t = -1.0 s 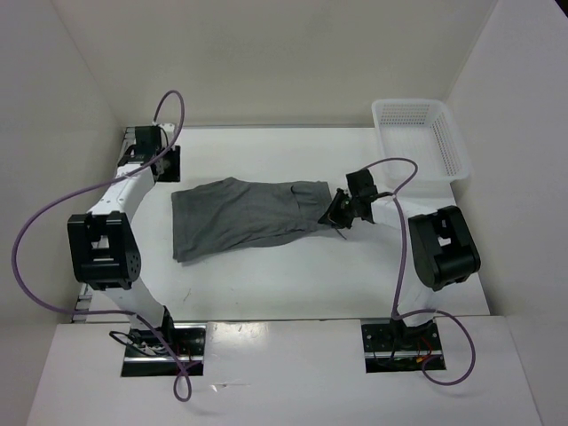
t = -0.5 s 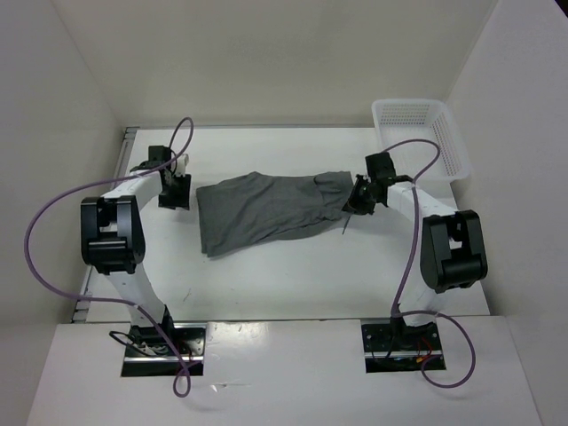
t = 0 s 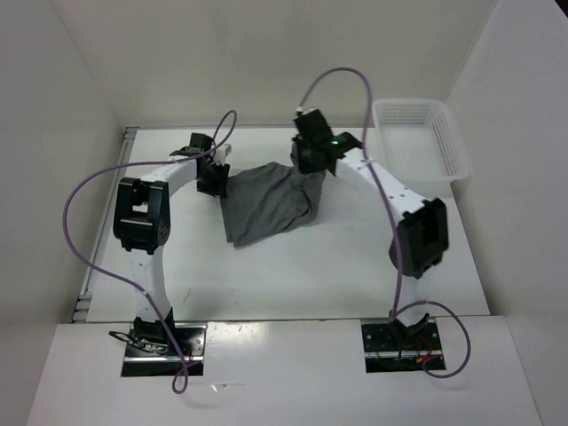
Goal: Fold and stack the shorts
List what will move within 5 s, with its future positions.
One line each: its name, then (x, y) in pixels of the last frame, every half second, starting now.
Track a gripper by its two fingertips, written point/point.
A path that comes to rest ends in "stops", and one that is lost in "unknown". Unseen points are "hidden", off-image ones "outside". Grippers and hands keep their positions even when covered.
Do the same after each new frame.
grey shorts: (270, 201) (252, 210) (248, 209) (247, 207) (247, 207) (248, 207) (246, 209) stops
robot's left gripper: (216, 195)/(225, 197) (219, 192)/(223, 193) (195, 185)/(205, 186) (211, 164)/(224, 167) (228, 203)/(238, 206) (236, 209)/(236, 209) (222, 236)/(223, 236) (211, 228)/(222, 230) (207, 178)/(223, 180) (215, 186)/(215, 186) (209, 186)/(222, 187)
robot's right gripper: (304, 168)/(306, 168) (243, 211)/(244, 210) (216, 216)/(230, 207) (263, 205)/(284, 198) (267, 237)/(288, 230) (279, 240)/(279, 240) (280, 245)/(280, 245) (283, 226)/(292, 223) (267, 228)/(267, 228) (268, 236)/(268, 236) (269, 235)/(269, 235)

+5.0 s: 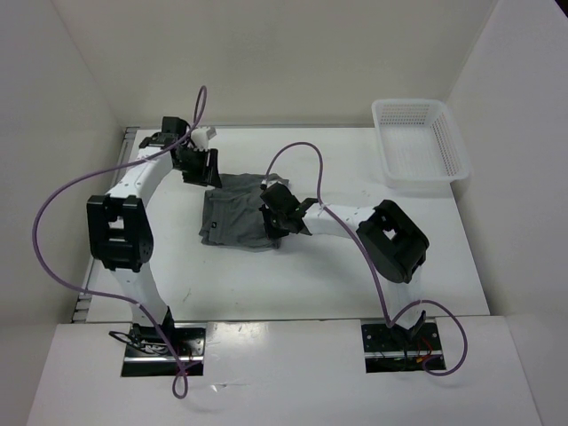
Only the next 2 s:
robot's left gripper: (209, 185)/(222, 186) (211, 204)/(224, 204) (219, 193)/(220, 193) (212, 200)/(222, 200) (186, 167)/(211, 170)
robot's right gripper: (269, 235)/(269, 235) (269, 235)/(269, 235) (269, 234)/(269, 234) (268, 229)/(281, 225) (321, 164)/(350, 167)

